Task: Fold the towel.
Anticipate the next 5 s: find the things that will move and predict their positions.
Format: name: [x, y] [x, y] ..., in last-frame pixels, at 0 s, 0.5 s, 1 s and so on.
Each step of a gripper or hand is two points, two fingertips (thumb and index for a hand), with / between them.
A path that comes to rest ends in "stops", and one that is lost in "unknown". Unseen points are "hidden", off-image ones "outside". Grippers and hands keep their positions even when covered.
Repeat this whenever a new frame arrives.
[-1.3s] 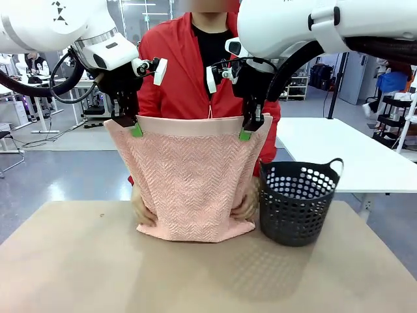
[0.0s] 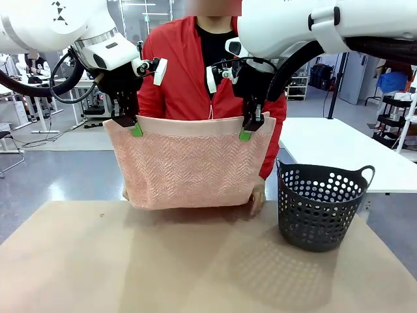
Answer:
pink towel: [190, 162] [190, 159] [190, 156] [190, 153] [190, 155] [188, 159] [185, 170] [182, 180] [183, 207] [181, 230] [189, 228]
hand on the left: [134, 190]/[137, 202] [126, 162]/[126, 174] [118, 133]/[115, 145] [112, 111]/[108, 123] [109, 116]/[113, 128] [110, 127]/[116, 138] [115, 146]/[116, 156] [120, 166]/[115, 175] [127, 194]/[118, 201] [146, 214]/[124, 220] [165, 202]/[151, 206]
hand on the right: [250, 198]/[251, 215] [254, 167]/[258, 181] [259, 136]/[265, 147] [264, 113]/[269, 121] [269, 120]/[263, 127] [268, 131]/[257, 138] [256, 149]/[252, 157] [244, 167]/[248, 175] [239, 199]/[248, 207] [227, 213]/[244, 222] [231, 216]/[243, 222]
robot's left gripper: [140, 135]/[140, 134] [140, 135]/[140, 134] [140, 135]/[140, 134] [140, 135]/[140, 134] [140, 135]/[140, 134] [137, 139]/[142, 128] [135, 132]/[140, 114] [97, 84]/[94, 69] [7, 72]/outside outside outside
robot's right gripper: [243, 139]/[243, 140] [243, 139]/[243, 140] [243, 139]/[243, 140] [243, 139]/[243, 140] [243, 138]/[243, 139] [243, 136]/[244, 142] [245, 117]/[248, 137] [288, 70]/[283, 86] [382, 74]/[362, 82] [399, 81]/[373, 85] [399, 80]/[373, 84]

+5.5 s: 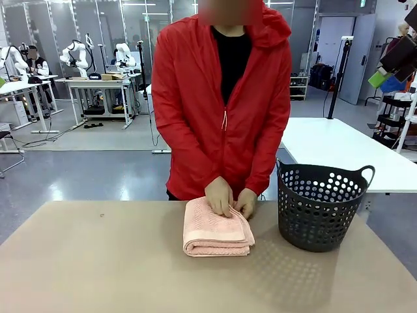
pink towel: [216, 229] [211, 237] [206, 244] [201, 254] [197, 265] stops
black perforated basket: [319, 205] [319, 205] [319, 205] [319, 205] [319, 205] [319, 205] [317, 203] [315, 188] [328, 135] [323, 128] [333, 128]
hand on the left: [231, 207]/[229, 217] [204, 198]/[203, 206] [178, 190]/[176, 196] [157, 186]/[155, 191] [152, 196]/[149, 202] [151, 200]/[146, 207] [163, 200]/[158, 208] [179, 198]/[173, 206] [223, 189]/[218, 193] [260, 181]/[255, 186] [259, 179]/[253, 184]
hand on the right: [236, 209]/[244, 219] [229, 216]/[240, 225] [222, 222]/[235, 230] [216, 230]/[231, 237] [230, 222]/[240, 229] [261, 192]/[263, 198] [281, 176]/[279, 180] [294, 161]/[291, 160] [305, 119]/[302, 129] [303, 115]/[301, 128] [313, 113]/[312, 123]
robot's left gripper: outside outside outside outside [3, 92]/outside [38, 153]/[19, 153] [82, 194]/[63, 199] [122, 223]/[102, 232] [136, 236]/[116, 246] [134, 233]/[115, 243] [151, 241]/[132, 255]

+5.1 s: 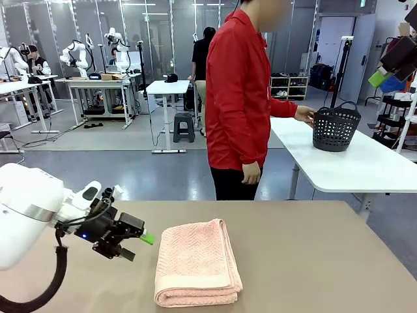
pink towel: [197, 265] [197, 265] [199, 264] [195, 263] [178, 259] [110, 256] [64, 252] [56, 252] stops
hand on the left: [259, 179]/[253, 183] [263, 177]/[255, 182] [269, 179]/[263, 184] [270, 180]/[264, 186] [267, 190]/[261, 196] [269, 176]/[263, 182] [266, 170]/[260, 175] [268, 169]/[261, 175] [270, 170]/[264, 176] stops
hand on the right: [315, 113]/[314, 122] [287, 132]/[286, 138] outside [271, 145]/[270, 152] outside outside outside outside outside outside outside
robot's left gripper: [155, 243]/[136, 258] [173, 252]/[157, 267] [178, 259]/[172, 266] [176, 258]/[173, 261] [157, 248]/[155, 251] [96, 244]/[94, 246] [42, 238]/[40, 240] [40, 233]/[30, 242] [20, 226]/[8, 229] [9, 221]/outside [14, 221]/[1, 213]

